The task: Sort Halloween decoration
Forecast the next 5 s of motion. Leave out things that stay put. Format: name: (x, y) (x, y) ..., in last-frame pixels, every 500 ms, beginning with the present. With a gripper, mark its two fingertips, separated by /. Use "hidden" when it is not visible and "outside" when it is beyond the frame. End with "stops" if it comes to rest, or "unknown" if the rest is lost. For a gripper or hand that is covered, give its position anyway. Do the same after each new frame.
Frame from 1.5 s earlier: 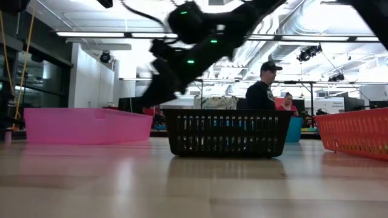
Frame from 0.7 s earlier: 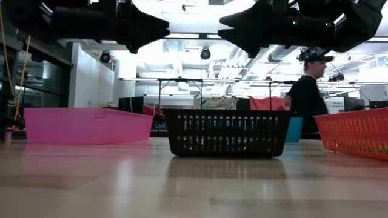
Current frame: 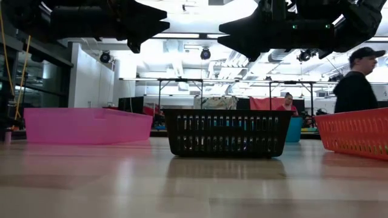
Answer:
orange toy spider: hidden hidden hidden hidden hidden hidden hidden hidden (130, 81) (203, 42) (185, 27)
robot's left gripper: (169, 24)/(168, 16) (169, 24)/(168, 16) (156, 20)/(149, 4) outside outside outside outside outside (131, 77)/(131, 77) (196, 43)/(196, 43) (183, 34)/(183, 34)
robot's right gripper: (219, 28)/(217, 38) (218, 33)/(217, 43) (218, 38)/(218, 48) (218, 39)/(218, 48) (218, 37)/(218, 47) (218, 38)/(218, 48) (218, 38)/(218, 48) (218, 38)/(218, 47) (218, 40)/(218, 49) (219, 40)/(218, 50) (222, 24)/(218, 35)

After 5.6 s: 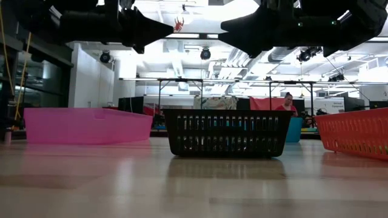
orange toy spider: (178, 25) (167, 50) (120, 72) (102, 86) hidden hidden hidden hidden hidden hidden hidden
robot's left gripper: (173, 30)/(173, 30) (163, 51)/(163, 51) (118, 69)/(118, 69) (97, 83)/(97, 83) (95, 107)/(97, 107) (142, 43)/(143, 39) (134, 25)/(134, 25) (138, 38)/(138, 38) (121, 45)/(121, 45) (118, 56)/(118, 56) (115, 57)/(115, 57)
robot's right gripper: (221, 26)/(218, 36) (221, 33)/(218, 43) (221, 35)/(218, 44) (221, 35)/(218, 44) (220, 38)/(218, 47) (222, 16)/(219, 27) (249, 3)/(246, 17) (262, 32)/(262, 33) (272, 28)/(272, 28) (295, 38)/(295, 38) (301, 31)/(301, 31)

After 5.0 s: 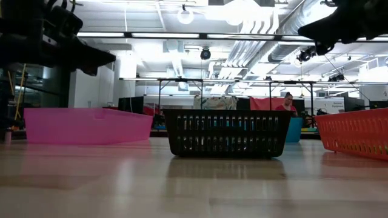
robot's left gripper: (115, 57)/(115, 57) (102, 38)/(102, 38) (96, 22)/(96, 22) (97, 26)/(97, 26) (96, 47)/(96, 47) (98, 49)/(98, 49) (103, 54)/(103, 54) (98, 49)/(98, 49) (93, 45)/(93, 45) outside outside
robot's right gripper: (301, 31)/(301, 31) (302, 40)/(302, 40) (306, 51)/(306, 51) (295, 69)/(295, 69) (298, 68)/(298, 68) (302, 44)/(302, 44) (296, 60)/(296, 60) (296, 64)/(296, 64) stops

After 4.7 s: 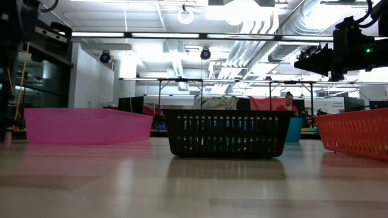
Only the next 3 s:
robot's left gripper: outside outside (71, 24)/(71, 24) (92, 38)/(92, 38) stops

